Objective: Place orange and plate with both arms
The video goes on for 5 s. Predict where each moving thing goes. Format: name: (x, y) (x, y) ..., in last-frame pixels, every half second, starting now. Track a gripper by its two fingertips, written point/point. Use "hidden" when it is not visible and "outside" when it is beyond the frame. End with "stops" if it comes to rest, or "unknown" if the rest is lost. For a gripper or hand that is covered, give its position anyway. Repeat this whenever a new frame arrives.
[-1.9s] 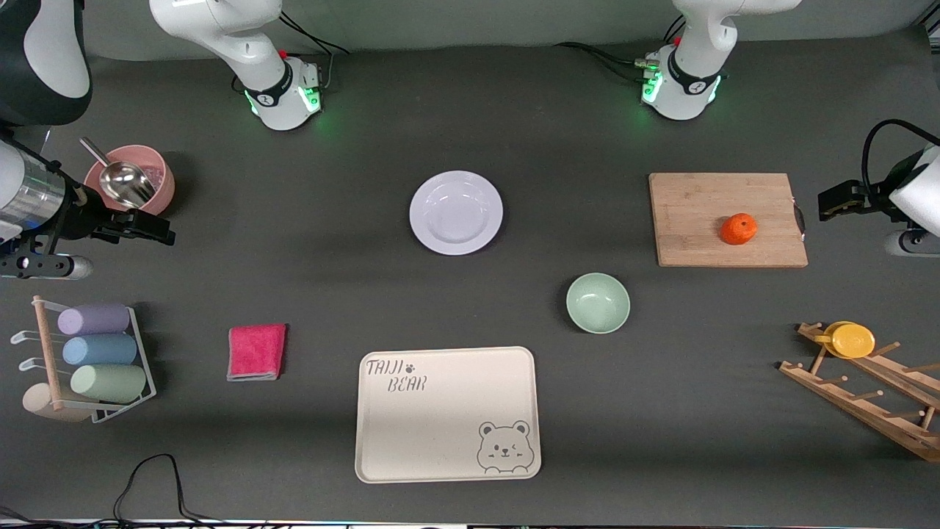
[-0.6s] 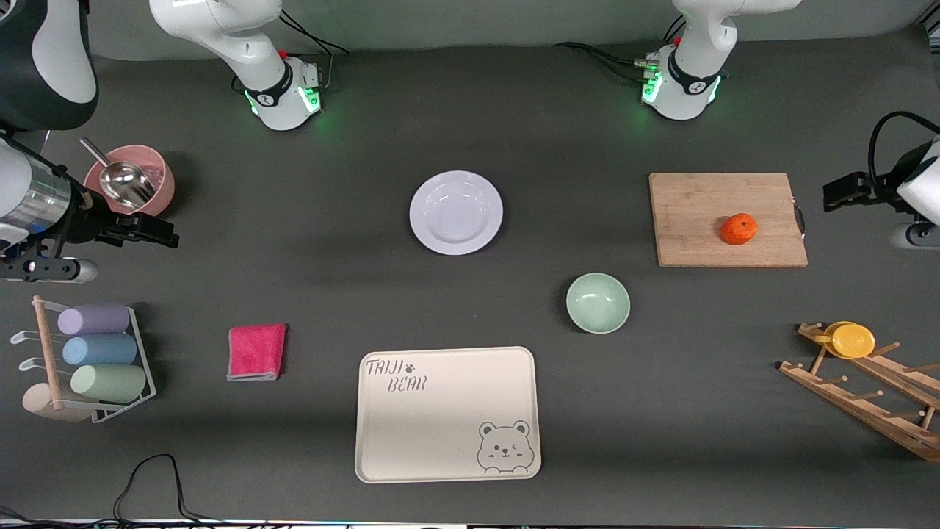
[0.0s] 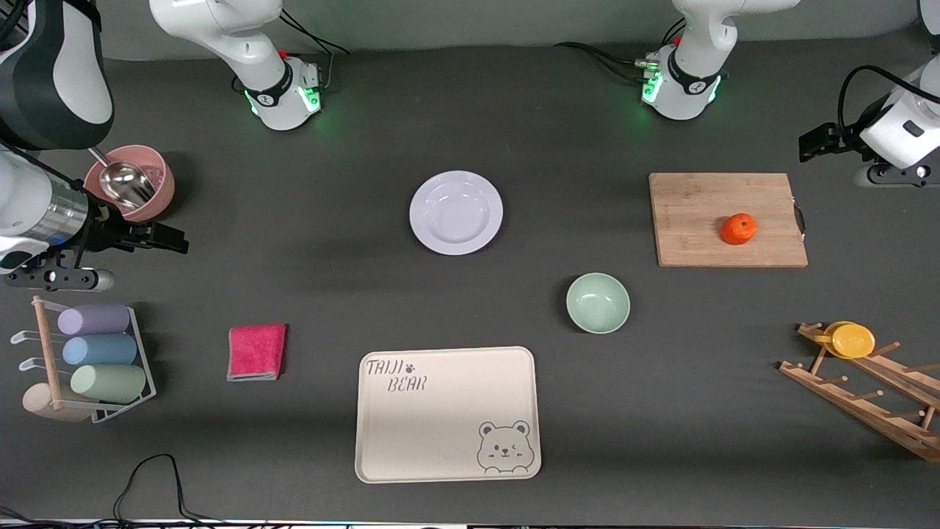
orange: (739, 228) (739, 228) (739, 228) (739, 228) (739, 228) (739, 228) (754, 221) (772, 212) (814, 185) (812, 186) (714, 196)
robot's left gripper: (805, 157)/(863, 156) (785, 175)/(839, 174) (748, 196)/(793, 196) (737, 209)/(778, 207) (728, 221)/(768, 217) (724, 227)/(762, 223) (727, 228)/(755, 225) (738, 223)/(766, 220) (796, 179)/(836, 177) (815, 182)/(861, 180) (694, 187)/(734, 181)
robot's right gripper: (136, 246)/(185, 248) (133, 252)/(182, 254) (133, 254)/(181, 256) (132, 254)/(180, 257) (134, 257)/(183, 259) (136, 258)/(184, 260) (141, 257)/(188, 260) (141, 259)/(188, 261) (140, 260)/(187, 262) (141, 261)/(189, 264) (141, 267)/(188, 270)

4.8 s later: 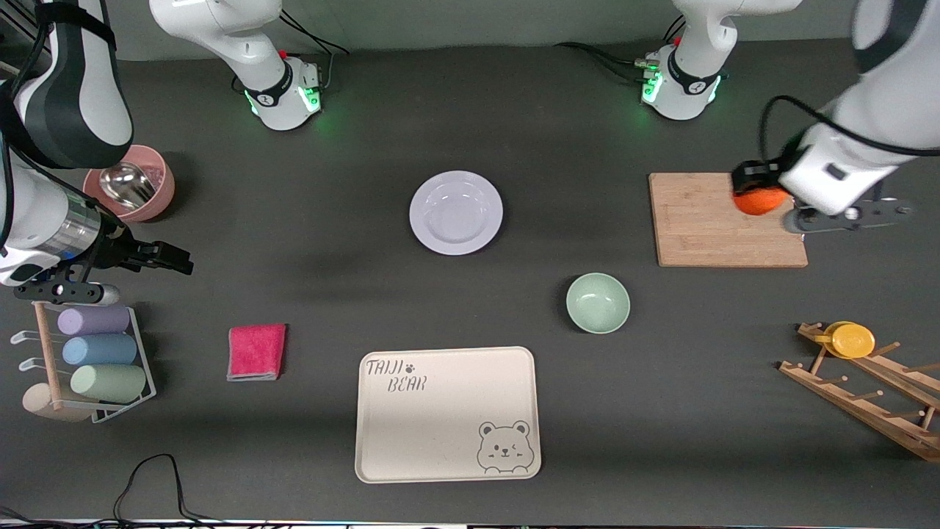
orange: (761, 193) (611, 202) hidden hidden hidden hidden hidden (460, 210) stops
robot's left gripper: (738, 190)/(780, 185) (589, 197)/(626, 188) (481, 209)/(512, 200) (443, 198)/(471, 191) (444, 207)/(469, 200) (444, 211)/(471, 203) (460, 222)/(497, 209) (560, 232)/(607, 222) (696, 238)/(750, 231) (806, 226)/(865, 218) (822, 206)/(885, 198)
robot's right gripper: (142, 267)/(189, 270) (134, 264)/(182, 267) (149, 261)/(195, 264) (228, 253)/(258, 257) (294, 254)/(313, 259) (333, 256)/(344, 260) (375, 251)/(385, 251) (397, 244)/(410, 237) (411, 235)/(424, 224) (417, 230)/(430, 219) (426, 226)/(429, 224)

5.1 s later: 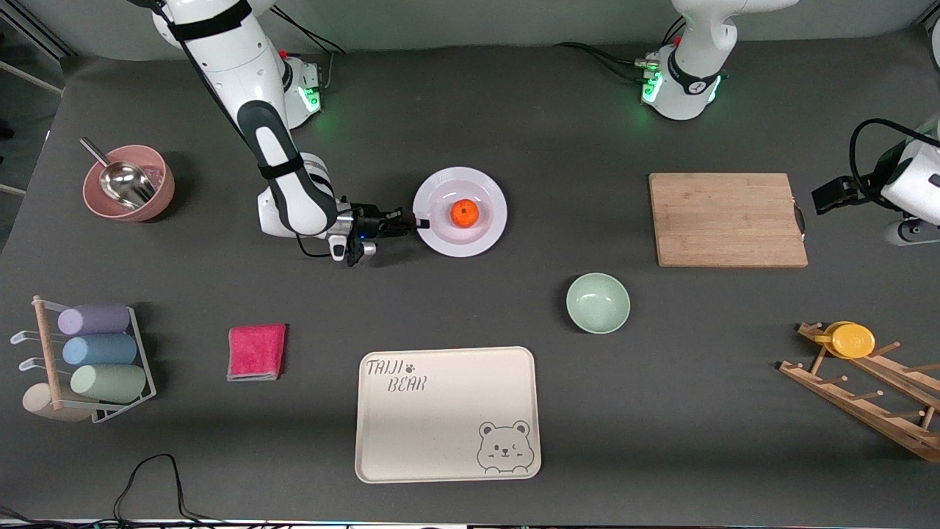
orange: (464, 213) (459, 231) (445, 253) (438, 285) (437, 325) (435, 387) (438, 430) (435, 443) stops
pale lavender plate: (460, 212) (450, 225) (436, 244) (430, 274) (429, 312) (429, 373) (433, 415) (430, 428) stops
robot's left gripper: (821, 209)/(884, 200) (806, 215)/(867, 208) (796, 215)/(856, 209) stops
robot's right gripper: (427, 225)/(429, 224) (422, 231)/(423, 230) (402, 252)/(402, 252) (386, 279)/(386, 278) (385, 311)/(385, 311) (380, 369)/(381, 369) (391, 408)/(391, 408) (384, 423)/(385, 424) (390, 423)/(391, 424) (394, 421)/(395, 422) (395, 413)/(407, 419)

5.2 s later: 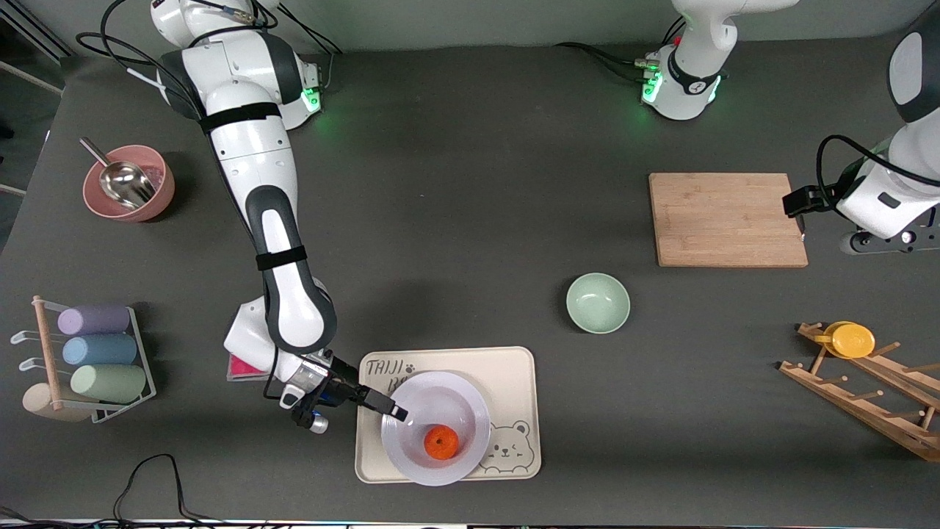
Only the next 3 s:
robot's left gripper: (792, 212)/(852, 206) (792, 212)/(852, 206) (791, 212)/(851, 207) (789, 212)/(849, 207) (795, 203)/(855, 197) (806, 197)/(869, 192) (826, 197)/(890, 191)
robot's right gripper: (386, 410)/(405, 417) (374, 409)/(399, 414) (314, 376)/(347, 377) (204, 338)/(250, 337) (116, 285)/(165, 289) (74, 254)/(123, 261) (86, 245)/(131, 252)

